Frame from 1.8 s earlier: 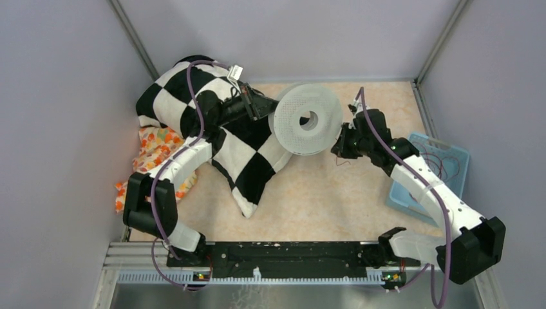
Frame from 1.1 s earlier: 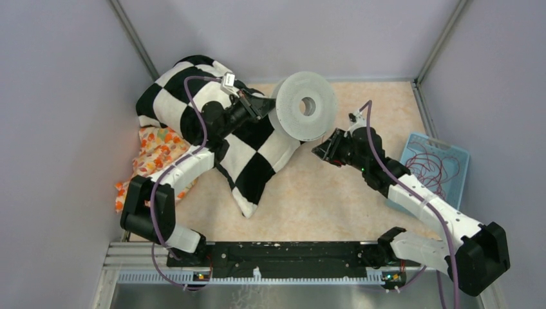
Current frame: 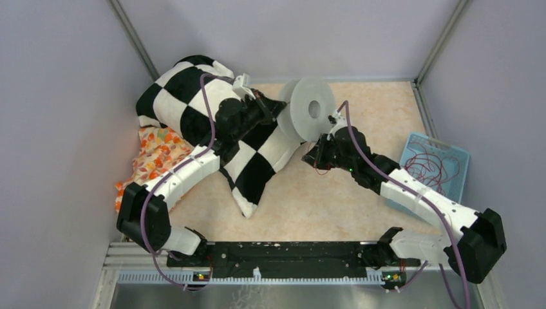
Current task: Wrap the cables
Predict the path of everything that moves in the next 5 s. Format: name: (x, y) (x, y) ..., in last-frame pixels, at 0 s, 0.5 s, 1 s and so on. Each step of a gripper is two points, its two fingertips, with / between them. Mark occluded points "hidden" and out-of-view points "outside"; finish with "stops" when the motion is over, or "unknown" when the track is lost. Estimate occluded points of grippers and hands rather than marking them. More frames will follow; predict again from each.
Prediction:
white cable spool: (306, 109) (310, 116) (312, 126) (314, 137) (314, 136) (313, 121) (310, 91) (309, 88) stops
thin red cable: (306, 118) (307, 125) (309, 129) (311, 134) (310, 133) (308, 121) (309, 91) stops
robot's left gripper: (284, 102)/(284, 102) (296, 111)/(296, 111) (301, 116)/(301, 116) (305, 126)/(305, 126) (302, 132)/(302, 132) (298, 105)/(298, 105) (291, 81)/(291, 81) (288, 79)/(288, 79) stops
robot's right gripper: (303, 157)/(303, 157) (294, 145)/(294, 145) (294, 141)/(298, 142) (300, 132)/(304, 133) (310, 124)/(314, 126) (356, 127)/(371, 132) (334, 152)/(349, 155) (312, 140)/(325, 141) (312, 132)/(325, 135) (315, 124)/(327, 129) (321, 121)/(323, 122)

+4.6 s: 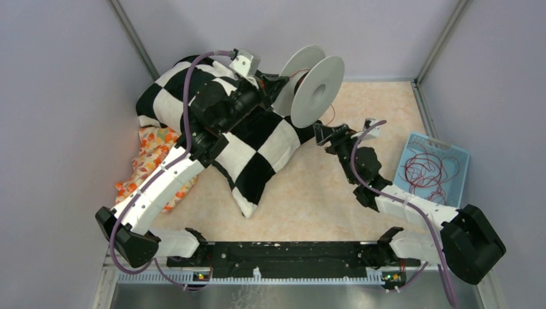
white cable spool: (308, 86) (308, 86) (308, 86) (308, 87) (309, 87) (306, 90) (305, 110) (309, 131) (303, 133) (296, 141) (294, 155)
thin red cable: (306, 89) (307, 88) (307, 88) (308, 88) (308, 89) (303, 95) (300, 115) (301, 130) (298, 133) (297, 141) (294, 152)
robot's left gripper: (288, 77)/(288, 77) (287, 75)/(287, 75) (287, 77)/(287, 77) (287, 77)/(287, 77) (288, 77)/(288, 77) (286, 81)/(286, 81) (289, 101)/(289, 101) (294, 120)/(294, 120) (292, 124)/(292, 124) (295, 131)/(295, 131) (286, 139)/(286, 139)
robot's right gripper: (316, 123)/(327, 127) (322, 121)/(323, 122) (320, 120)/(328, 124) (325, 118)/(331, 122) (330, 120)/(331, 121) (316, 125)/(316, 125) (292, 147)/(292, 147) (292, 131)/(292, 131) (296, 129)/(296, 129) (300, 132)/(300, 132) (303, 146)/(303, 146)

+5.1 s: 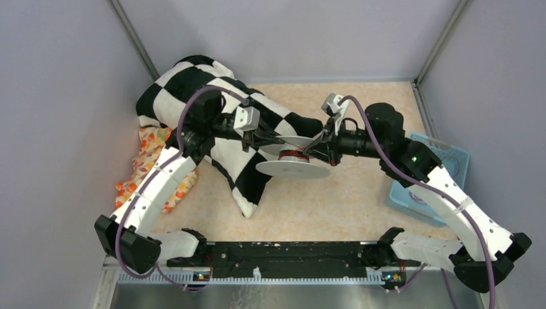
white cable spool: (293, 158) (289, 163) (282, 167) (284, 170) (286, 173) (287, 173) (293, 171) (293, 163) (295, 157) (308, 134) (309, 115)
thin red cable: (293, 154) (292, 157) hidden hidden hidden hidden hidden (295, 158) (307, 164) (309, 140) (309, 121)
robot's left gripper: (285, 140)/(285, 140) (286, 132)/(286, 132) (291, 134)/(291, 134) (295, 146)/(295, 146) (299, 149)/(299, 149) (300, 148)/(300, 148) (305, 140)/(305, 140) (303, 133)/(303, 133) (303, 127)/(303, 127) (308, 105)/(308, 105) (303, 82)/(303, 82)
robot's right gripper: (304, 150)/(304, 150) (302, 160)/(302, 160) (301, 168)/(301, 168) (303, 171)/(303, 171) (307, 175)/(307, 175) (307, 176)/(307, 176) (313, 174)/(313, 174) (315, 175)/(317, 168) (328, 172)/(334, 160) (347, 160)/(365, 145) (337, 163)/(356, 157)

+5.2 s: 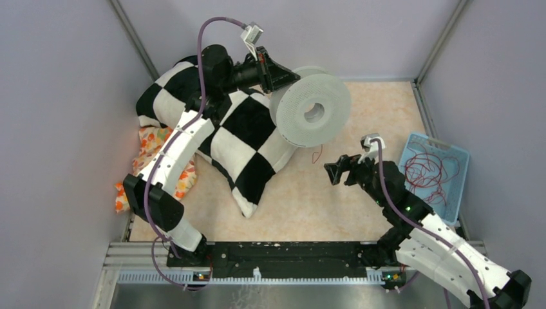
robot's left gripper: (299, 76)/(299, 76) (298, 74)/(298, 74) (298, 74)/(298, 74) (298, 74)/(298, 74) (298, 74)/(298, 74) (298, 74)/(298, 74) (298, 74)/(298, 74) (297, 73)/(297, 73) (298, 77)/(298, 77) (299, 87)/(299, 87) (299, 99)/(299, 99)
robot's right gripper: (326, 163)/(346, 158) (322, 154)/(342, 150) (323, 152)/(338, 150) (325, 152)/(336, 150) (330, 148)/(330, 148) (329, 150)/(334, 149) (329, 152)/(343, 149) (331, 144)/(336, 144) (329, 145)/(329, 145) (319, 168)/(319, 168) (312, 162)/(312, 162)

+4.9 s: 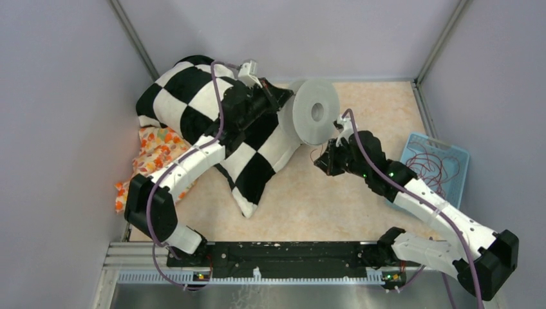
white cable spool: (308, 112) (317, 127) (317, 146) (317, 163) (307, 175) (298, 183) (298, 184) (303, 182) (308, 178) (298, 190) (291, 190)
thin red cable: (306, 119) (311, 130) (313, 142) (314, 154) (308, 165) (305, 173) (302, 179) hidden hidden hidden (295, 190)
robot's left gripper: (292, 91)/(292, 91) (301, 108)/(301, 108) (310, 123)/(310, 123) (317, 138)/(317, 138) (314, 153)/(314, 153) (308, 159)/(308, 159) (312, 155)/(312, 155) (317, 157)/(317, 157) (328, 155)/(327, 155) (332, 152)/(330, 151) (336, 128)/(337, 128)
robot's right gripper: (315, 162)/(315, 162) (310, 158)/(310, 158) (306, 146)/(306, 146) (316, 145)/(316, 145) (317, 161)/(317, 161) (317, 180)/(317, 180) (315, 189)/(315, 189) (319, 185)/(319, 185) (325, 184)/(325, 184) (326, 193)/(326, 193) (326, 195)/(326, 195)

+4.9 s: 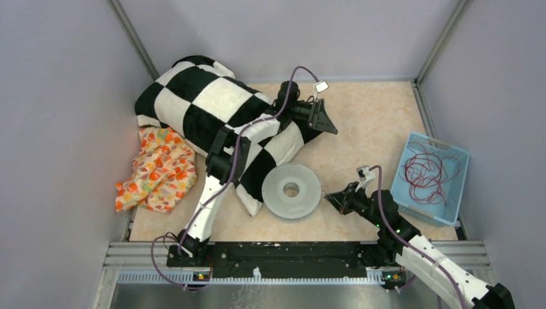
white cable spool: (291, 190) (291, 190) (291, 190) (291, 190) (291, 190) (295, 190) (302, 181) (303, 178) stops
robot's left gripper: (337, 132)/(337, 131) (303, 126)/(311, 128) (262, 179)/(273, 181) (286, 190)/(292, 194) (295, 197)/(302, 201) (304, 192)/(310, 196) (314, 177)/(320, 180) (316, 177)/(322, 180) (310, 170)/(316, 172) (312, 162)/(318, 164) (312, 161)/(318, 163)

